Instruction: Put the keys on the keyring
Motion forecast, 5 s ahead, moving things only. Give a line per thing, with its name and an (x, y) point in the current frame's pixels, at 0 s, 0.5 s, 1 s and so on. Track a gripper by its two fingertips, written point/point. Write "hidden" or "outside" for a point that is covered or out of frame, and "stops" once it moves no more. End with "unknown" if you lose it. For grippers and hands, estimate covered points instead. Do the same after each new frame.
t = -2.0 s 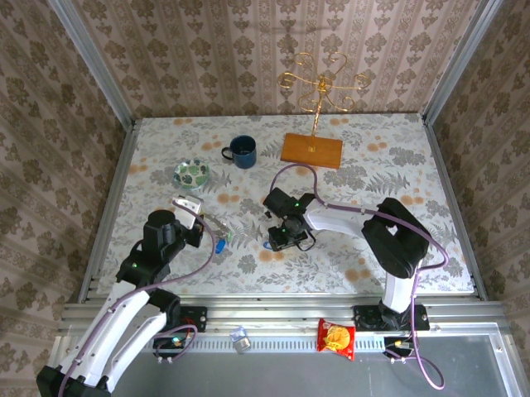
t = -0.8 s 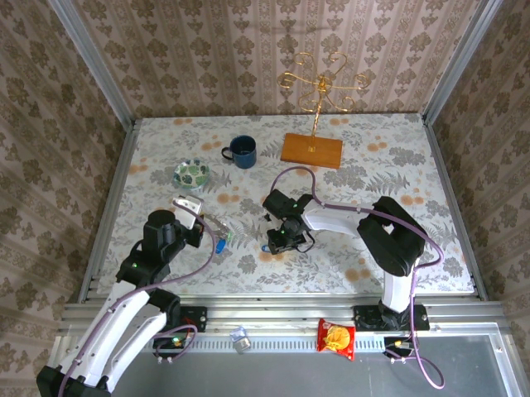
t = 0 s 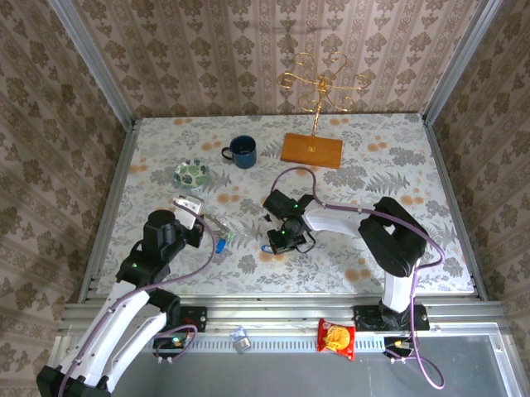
large metal keyring with tags: (216, 226) (221, 227) (243, 231) (266, 235) (271, 236) stops
key with blue and white tag: (272, 248) hidden hidden (276, 229) (274, 229) (274, 229) (273, 228) (272, 226) stops
robot's left gripper: (200, 212)/(200, 212) (208, 210)/(209, 210) (247, 219)/(247, 219) (267, 224)/(267, 224) (268, 223)/(268, 223) (269, 224)/(269, 224) (269, 224)/(269, 224) (269, 222)/(269, 223) stops
robot's right gripper: (277, 252)/(278, 252) (283, 221)/(284, 221) (281, 219)/(281, 219) (276, 224)/(277, 223) (274, 227)/(274, 227) (273, 224)/(274, 223) (273, 221)/(273, 220) (273, 219)/(273, 219) (275, 215)/(275, 215) (274, 215)/(274, 215) (274, 215)/(279, 212)

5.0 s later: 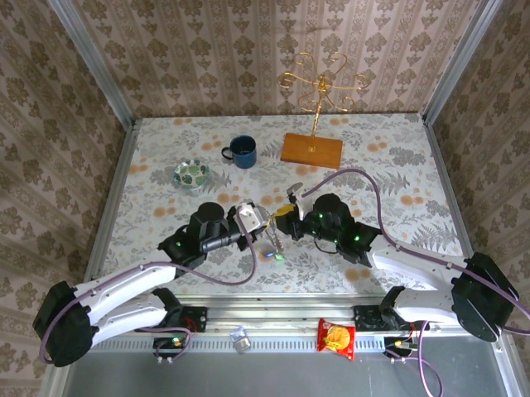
robot's right gripper: (274, 215)/(279, 212) (282, 215)/(292, 205) (278, 227)/(281, 214) (275, 225)/(276, 220) (276, 226)/(276, 225) (274, 228)/(274, 227) (282, 235)/(285, 220) (283, 233)/(287, 221) (280, 228)/(282, 221) (281, 226)/(281, 226) (280, 233)/(282, 224)

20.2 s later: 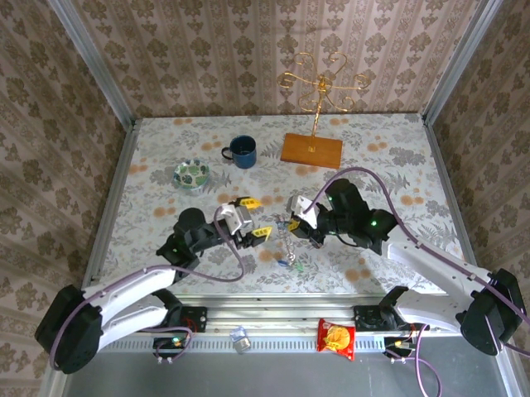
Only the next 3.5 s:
large metal keyring with tags: (287, 244) (234, 253) (255, 254) (273, 254) stops
key with blue and white tag: (283, 225) (241, 235) (245, 234) (271, 229) stops
robot's left gripper: (262, 205)/(271, 226) (176, 183)/(202, 188) (165, 191)/(198, 193) (148, 195)/(181, 193) (147, 198)/(179, 196) (150, 194)/(181, 193) (156, 194)/(186, 193) (157, 189)/(186, 188)
robot's right gripper: (288, 228)/(288, 227) (243, 238)/(243, 237) (283, 245)/(283, 244) (314, 246)/(314, 243) (315, 243)/(321, 221) (347, 196)/(376, 192) (352, 191)/(380, 189) (352, 183)/(380, 182)

